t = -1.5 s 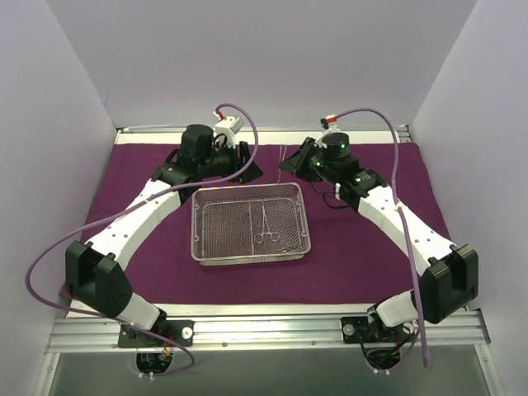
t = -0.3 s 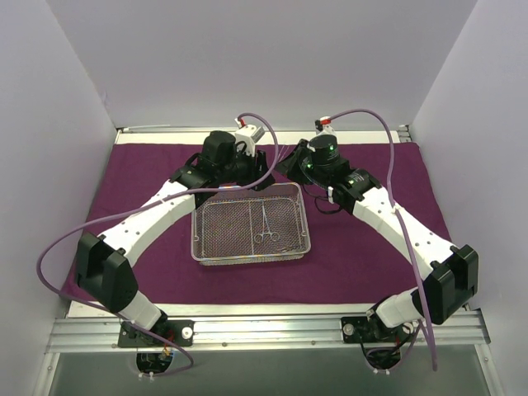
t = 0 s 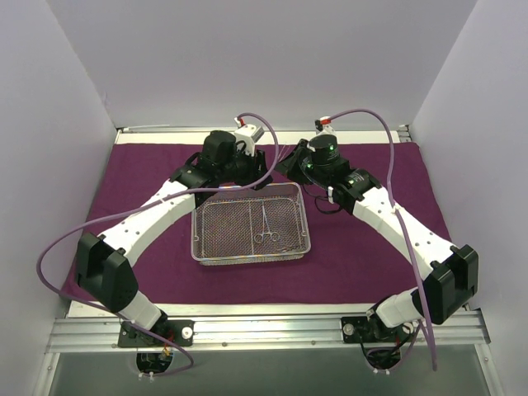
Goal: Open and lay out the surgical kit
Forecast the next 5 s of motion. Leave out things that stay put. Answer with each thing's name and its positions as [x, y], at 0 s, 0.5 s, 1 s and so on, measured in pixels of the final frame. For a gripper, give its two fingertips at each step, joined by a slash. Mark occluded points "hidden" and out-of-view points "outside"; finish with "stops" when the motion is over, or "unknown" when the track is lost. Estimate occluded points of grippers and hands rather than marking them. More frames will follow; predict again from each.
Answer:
slim steel tweezers: [277, 163] [308, 158] [339, 154] [359, 160] [364, 165] [363, 170] [362, 173] [362, 173] [362, 173] [362, 173] hidden
robot's left gripper: [261, 174]/[272, 179] [258, 174]/[270, 180] [239, 177]/[252, 181] [221, 184]/[233, 187] [221, 187]/[232, 189] [222, 187]/[233, 189] [222, 187]/[234, 189] [222, 187]/[234, 189] [221, 188]/[233, 190] [220, 201]/[232, 203] [208, 208]/[222, 208]
robot's right gripper: [275, 168]/[275, 168] [292, 157]/[292, 157] [334, 153]/[334, 153] [362, 161]/[362, 161] [362, 172]/[362, 172] [362, 170]/[362, 170] [363, 175]/[363, 175] [363, 174]/[363, 178] [347, 146]/[350, 150] [283, 170]/[291, 167] [278, 217]/[282, 210]

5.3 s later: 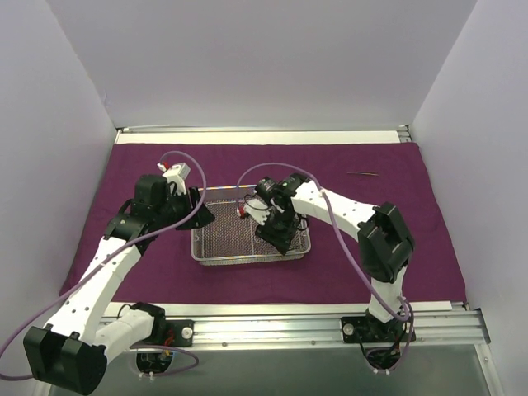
slim steel tweezers: [285, 249] [285, 249] [285, 249] [285, 249] [285, 249] [284, 242] [282, 217] [297, 179] [349, 157] [365, 175] [367, 181]
robot's left gripper: [201, 218]/[215, 217] [198, 217]/[212, 216] [199, 218]/[213, 217] [198, 218]/[212, 217] [198, 219]/[212, 217] [198, 220]/[212, 218] [206, 215]/[219, 212] [213, 202]/[225, 199] stops
robot's right gripper: [283, 253]/[286, 245] [285, 254]/[288, 248] [280, 242]/[283, 235] [289, 253]/[292, 246] [290, 254]/[292, 248] [290, 244]/[290, 244] [278, 220]/[278, 220] [293, 174]/[293, 174] [352, 162]/[352, 163] [366, 181]/[366, 182] [361, 183]/[361, 183]

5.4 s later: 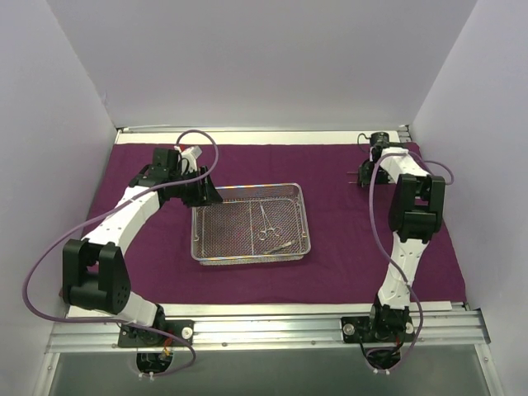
robot's left gripper: [211, 203]/[223, 200] [211, 203]/[222, 200] [210, 203]/[222, 200] [210, 203]/[221, 200] [210, 206]/[221, 202] [205, 209]/[217, 206] [201, 216]/[213, 214] [200, 219]/[212, 217] stops
robot's right gripper: [359, 183]/[359, 183] [358, 180]/[358, 180] [358, 180]/[359, 182] [359, 178]/[359, 182] [351, 165]/[353, 171] [293, 170]/[297, 169] [284, 221]/[287, 215] [288, 245]/[290, 237] [287, 243]/[289, 235] [284, 248]/[285, 240] [283, 250]/[283, 248]

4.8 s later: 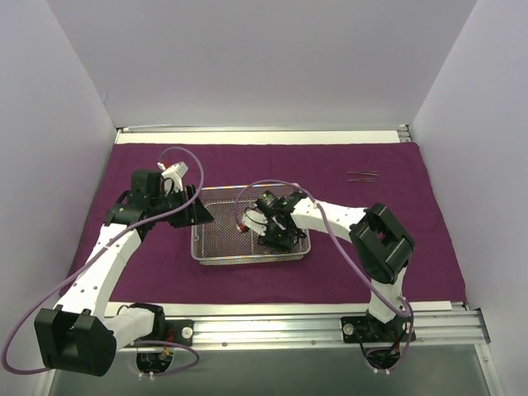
curved-tip steel tweezers: [279, 247] [281, 222] [280, 191] [264, 151] [267, 158] [267, 159] [263, 162] [261, 162] [262, 166] [266, 166] [269, 166]
robot's left gripper: [201, 221]/[213, 218] [203, 219]/[215, 216] [211, 201]/[223, 197] [239, 182]/[253, 182] [245, 177]/[258, 177] [252, 177]/[263, 176] [256, 175]/[265, 174] [264, 175]/[264, 175] [262, 181]/[262, 181] [267, 181]/[267, 181] [270, 181]/[270, 181]
robot's right gripper: [283, 251]/[284, 244] [282, 248]/[282, 247] [278, 193]/[279, 192] [262, 152]/[263, 152] [265, 160]/[266, 160] [263, 162]/[264, 162] [262, 163]/[263, 164] [256, 159]/[264, 162] [265, 168]/[271, 169] [264, 164]/[268, 164] [268, 162]/[271, 163]

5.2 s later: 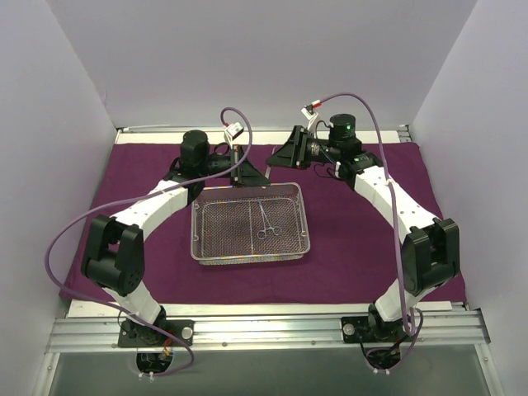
curved-tip steel tweezers: [270, 166] [271, 165] [324, 167] [358, 187] [368, 192] [367, 187] stops
robot's left gripper: [270, 182]/[270, 182] [268, 184]/[270, 183] [237, 183]/[243, 182] [229, 190]/[235, 190] [227, 189]/[234, 188] [228, 190]/[234, 189] [228, 191]/[234, 190] [227, 190]/[233, 189] [227, 191]/[234, 190] [222, 197]/[230, 195] [212, 200]/[221, 198]
robot's right gripper: [268, 162]/[271, 163] [271, 164]/[271, 164] [326, 166]/[326, 166] [372, 191]/[372, 191] [370, 193]/[370, 193] [369, 185]/[369, 185] [369, 185]/[369, 186] [368, 182]/[369, 188] [357, 179]/[361, 186] [285, 168]/[294, 170] [250, 198]/[261, 196]

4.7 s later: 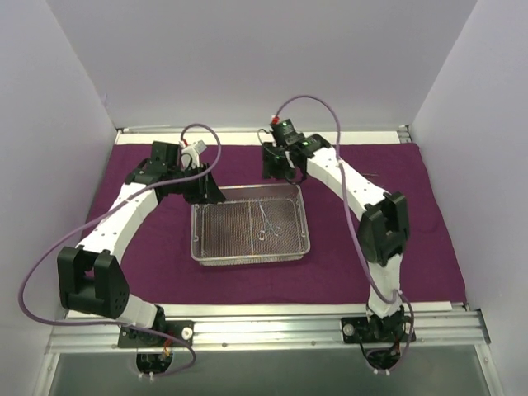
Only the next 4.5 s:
ring-handled steel forceps: [267, 223] [267, 223] [267, 223] [268, 223] [267, 224] [262, 227] stops
robot's right gripper: [264, 178]/[274, 178] [253, 205]/[265, 202] [257, 211]/[269, 208] [262, 217]/[267, 216] [262, 217]/[263, 217] [257, 220]/[259, 220] [259, 214]/[259, 214] [250, 209]/[257, 207] [251, 219]/[257, 218] [252, 218]/[253, 218]

